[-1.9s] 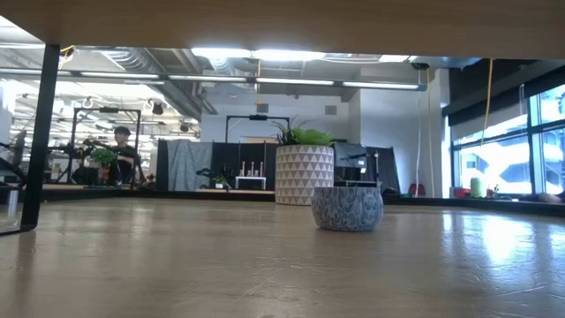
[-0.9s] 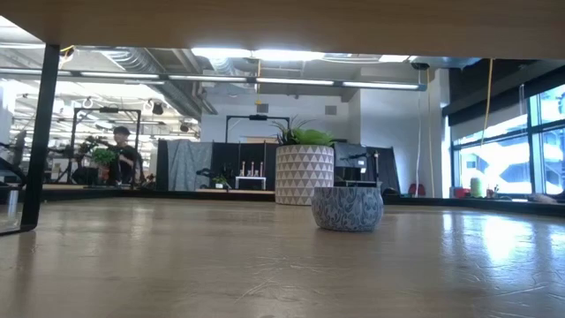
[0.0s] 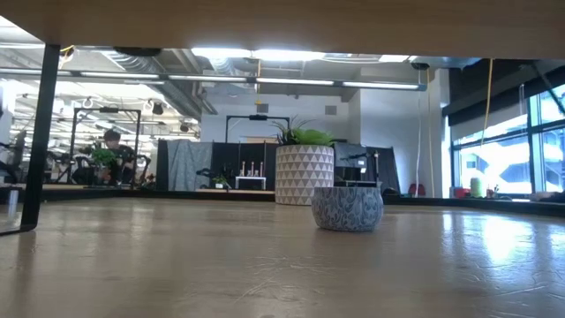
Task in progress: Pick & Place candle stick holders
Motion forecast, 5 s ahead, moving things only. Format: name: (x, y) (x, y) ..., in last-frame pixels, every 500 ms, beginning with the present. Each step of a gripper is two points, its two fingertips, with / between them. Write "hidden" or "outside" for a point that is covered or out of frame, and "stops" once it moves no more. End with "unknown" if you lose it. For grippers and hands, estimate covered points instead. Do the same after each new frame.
blue-gray marbled candle holder: (347, 208) (347, 208) (347, 208) (347, 208) (347, 208) (347, 208) (347, 208) (349, 202) (351, 193) hidden hidden
left gripper: outside (237, 53)/(240, 51) (226, 77)/(230, 74) (216, 102)/(220, 99) (211, 109)/(215, 106) (209, 106)/(213, 103) stops
right gripper: outside outside (387, 61)/(393, 62) (376, 112)/(382, 119) (359, 154)/(364, 167) (350, 169)/(355, 181) (350, 186)/(358, 192) (353, 191)/(363, 196) (356, 185)/(368, 193) outside outside

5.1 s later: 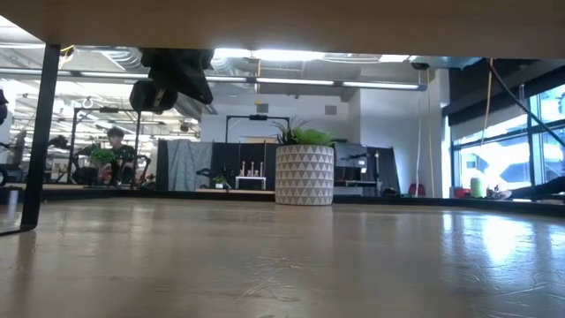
left gripper: (207, 103)/(212, 101) outside outside outside outside outside outside outside outside outside (200, 49)/(204, 48)

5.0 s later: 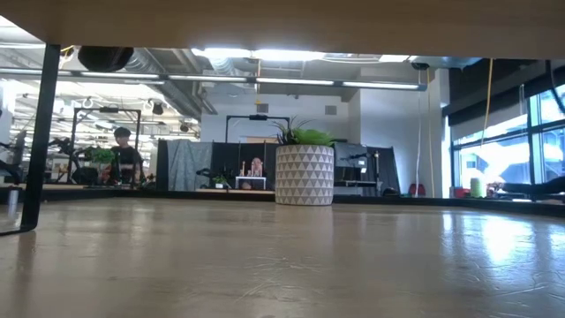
wooden shelf with black metal legs: (291, 32) (291, 32) (291, 32) (291, 32) (291, 32) (291, 32) (291, 32) (291, 32) (290, 32) (284, 32) (278, 32)
left gripper: (200, 49)/(204, 48) (208, 57)/(212, 55) (216, 65)/(221, 62) (218, 66)/(222, 63) (217, 64)/(221, 62) (217, 63)/(220, 61) (215, 63)/(219, 61) (213, 66)/(217, 63) (212, 69)/(216, 66) stops

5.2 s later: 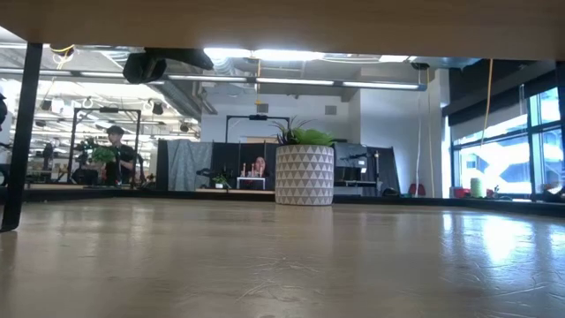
left gripper: (209, 70)/(214, 67) (209, 70)/(214, 67) (209, 69)/(213, 66) (209, 67)/(213, 65) (208, 64)/(212, 61) (207, 55)/(211, 52) outside outside outside outside outside

